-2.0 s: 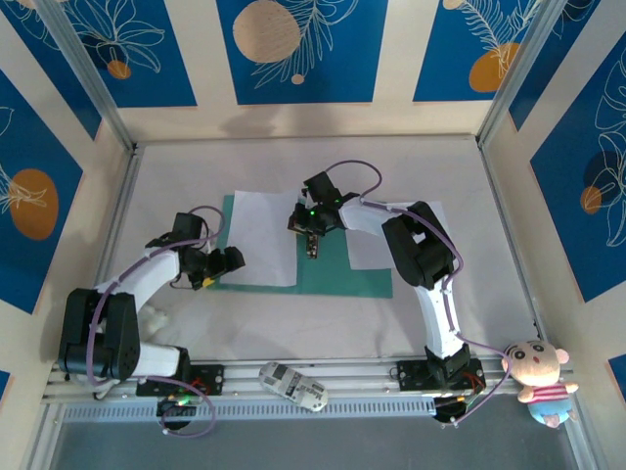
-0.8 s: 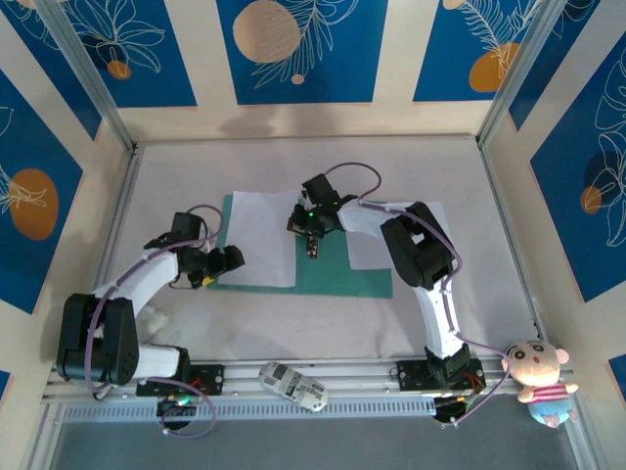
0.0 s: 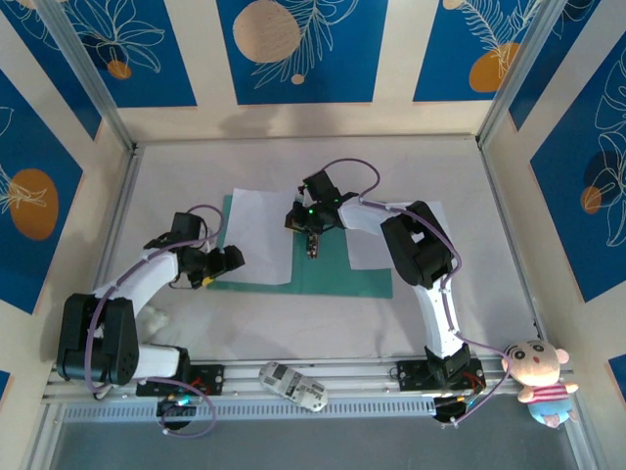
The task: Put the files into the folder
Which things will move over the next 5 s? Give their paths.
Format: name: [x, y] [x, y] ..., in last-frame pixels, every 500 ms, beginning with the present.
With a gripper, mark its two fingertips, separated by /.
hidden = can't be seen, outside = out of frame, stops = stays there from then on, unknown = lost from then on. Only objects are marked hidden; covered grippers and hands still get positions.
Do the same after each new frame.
robot's left gripper: [213, 278]/[240, 264] [213, 278]/[240, 264] [213, 278]/[240, 265] [213, 278]/[240, 265] [213, 278]/[240, 265] [213, 278]/[240, 265] [213, 278]/[240, 265] [213, 279]/[240, 265] [211, 279]/[240, 265] [231, 243]/[261, 237] [258, 236]/[284, 242]
robot's right gripper: [286, 226]/[287, 226] [284, 226]/[284, 226] [283, 229]/[284, 229] [281, 228]/[281, 228] [282, 233]/[282, 233] [284, 233]/[284, 233] [284, 233]/[284, 233] [282, 234]/[282, 235] [280, 224]/[290, 228] [311, 222]/[323, 227] [333, 261]/[347, 264]

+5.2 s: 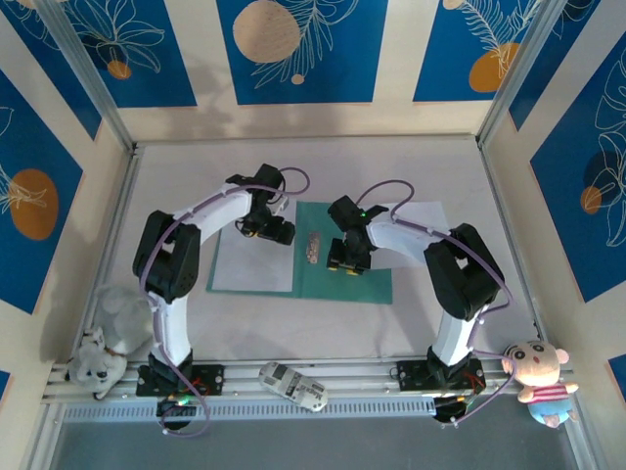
white paper sheet: [257, 243] [257, 243] [256, 243] [254, 243] [252, 244] [250, 245] [250, 247] stops
robot's left gripper: [261, 235]/[286, 242] [265, 241]/[287, 253] [264, 244]/[284, 259] [263, 243]/[280, 261] [261, 245]/[278, 264] [258, 247]/[278, 263] [257, 248]/[277, 265] [256, 248]/[277, 265] [254, 250]/[274, 266] [255, 244]/[278, 260] [259, 219]/[287, 231]
robot's right gripper: [334, 267]/[348, 270] [334, 271]/[347, 274] [334, 270]/[347, 273] [333, 268]/[346, 272] [332, 267]/[345, 270] [332, 267]/[345, 270] [331, 266]/[344, 270] [331, 266]/[344, 270] [331, 266]/[344, 270] [326, 266]/[341, 270] [321, 241]/[336, 246]

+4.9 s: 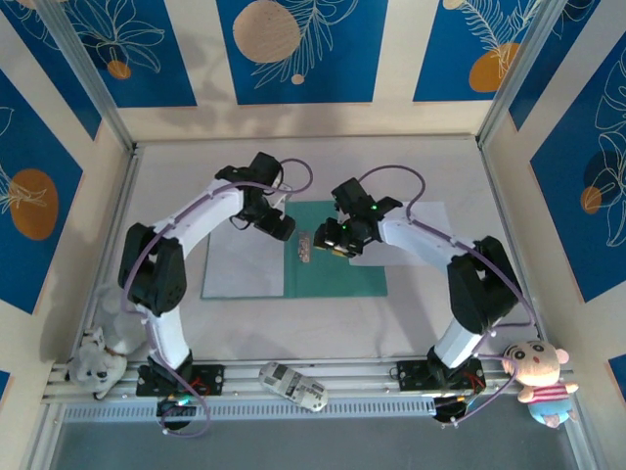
robot's left gripper: [258, 221]/[285, 234] [267, 237]/[295, 241] [270, 266]/[299, 268] [257, 277]/[287, 279] [257, 272]/[286, 274] [286, 250]/[313, 252] [298, 258]/[308, 259] [299, 260]/[306, 260] [299, 261]/[305, 261] [300, 261]/[304, 261] [292, 260]/[295, 260]
robot's right gripper: [319, 245]/[333, 250] [340, 265]/[354, 270] [339, 280]/[353, 286] [334, 285]/[348, 291] [335, 283]/[349, 288] [339, 278]/[352, 283] [343, 278]/[356, 283] [345, 275]/[358, 281] [345, 276]/[358, 282] [345, 277]/[358, 283] [339, 274]/[352, 279]

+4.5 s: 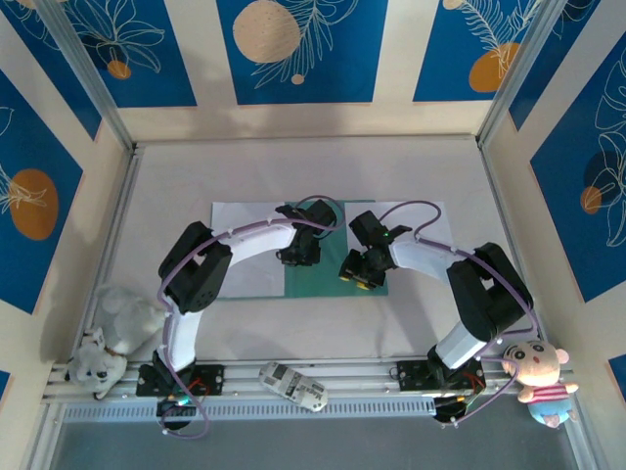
robot's left gripper: [300, 261]/[304, 261] [292, 260]/[295, 260] stops

